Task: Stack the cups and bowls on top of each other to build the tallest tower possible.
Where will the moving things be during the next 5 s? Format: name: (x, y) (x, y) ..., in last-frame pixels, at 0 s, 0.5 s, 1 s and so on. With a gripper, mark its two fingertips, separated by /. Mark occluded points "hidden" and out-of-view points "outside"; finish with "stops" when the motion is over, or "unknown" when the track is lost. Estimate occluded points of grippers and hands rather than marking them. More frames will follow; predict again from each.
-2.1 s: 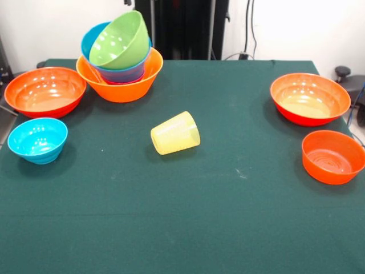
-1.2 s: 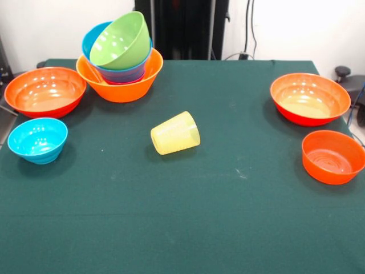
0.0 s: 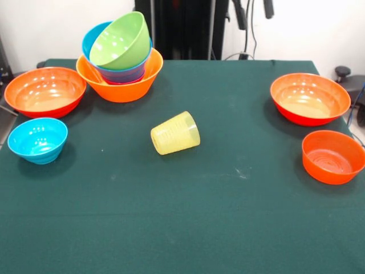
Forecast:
gripper: (273, 16)/(253, 25) (296, 27)/(278, 36) (286, 44)/(270, 52) (267, 62)/(253, 69) (266, 62)/(254, 69) (250, 57)/(237, 61) (227, 43)/(210, 42) (220, 43)/(201, 41) (231, 50)/(213, 48) (260, 44)/(242, 43) (275, 38)/(256, 37)

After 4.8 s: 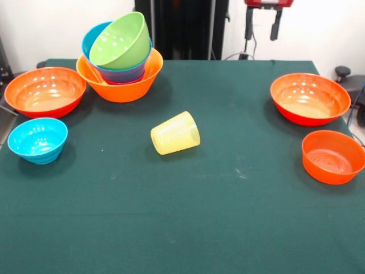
gripper: (272, 39)/(253, 39) (275, 44)/(256, 42) (278, 64)/(258, 62) (272, 74)/(254, 73) (266, 77)/(250, 75) (268, 76)/(252, 75) (284, 74)/(268, 74) (293, 65)/(276, 66) (292, 68)/(274, 68) (298, 64)/(280, 64) (299, 66)/(280, 66)

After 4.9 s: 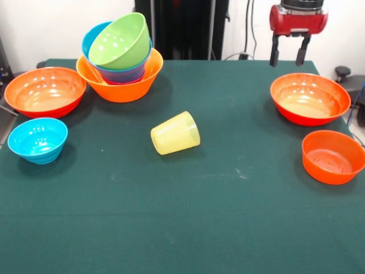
gripper: (299, 65)/(280, 66) (299, 66)/(280, 66) (293, 69)/(275, 70) (272, 86)/(256, 87) (259, 100)/(244, 101) (254, 99)/(239, 99) (259, 87)/(242, 87) (265, 80)/(248, 79) (285, 78)/(269, 78) (287, 105)/(272, 106) (283, 119)/(273, 119)

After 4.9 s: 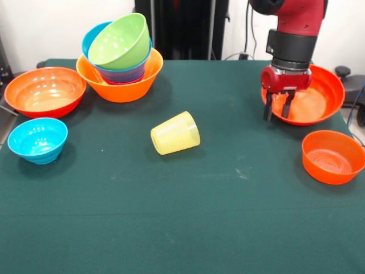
wide glossy orange bowl: (303, 94) (309, 109) (304, 109) (278, 76) (269, 48) (238, 23) (222, 12) (218, 18) (208, 22) (196, 8) (192, 0)
small matte orange bowl: (334, 157) (334, 157) (335, 167) stops
gripper: (285, 119)/(270, 120) (281, 118)/(277, 118) (277, 109)/(276, 109) (248, 67)/(248, 67) (237, 40)/(237, 40) (203, 13)/(203, 13) outside (190, 7)/(190, 7) (180, 17)/(180, 17) outside outside

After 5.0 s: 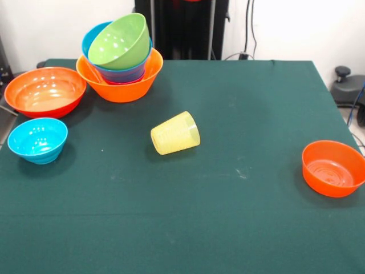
wide glossy orange bowl: (192, 0) hidden (170, 0) (158, 0) (137, 10) (127, 19) (121, 19) (105, 14) (95, 14) (95, 24) (96, 33)
gripper: outside outside outside outside outside (90, 13)/(90, 13) (88, 14)/(88, 14) (65, 6)/(65, 6) (59, 6)/(59, 6) (75, 7)/(55, 12) (79, 8)/(60, 13)

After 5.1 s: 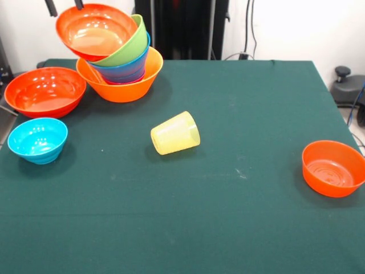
gripper: (81, 10)/(62, 15) (94, 17)/(75, 23) (105, 17)/(86, 23) outside outside outside outside outside (335, 4)/(318, 14) (276, 18)/(259, 25) (225, 39)/(210, 43)

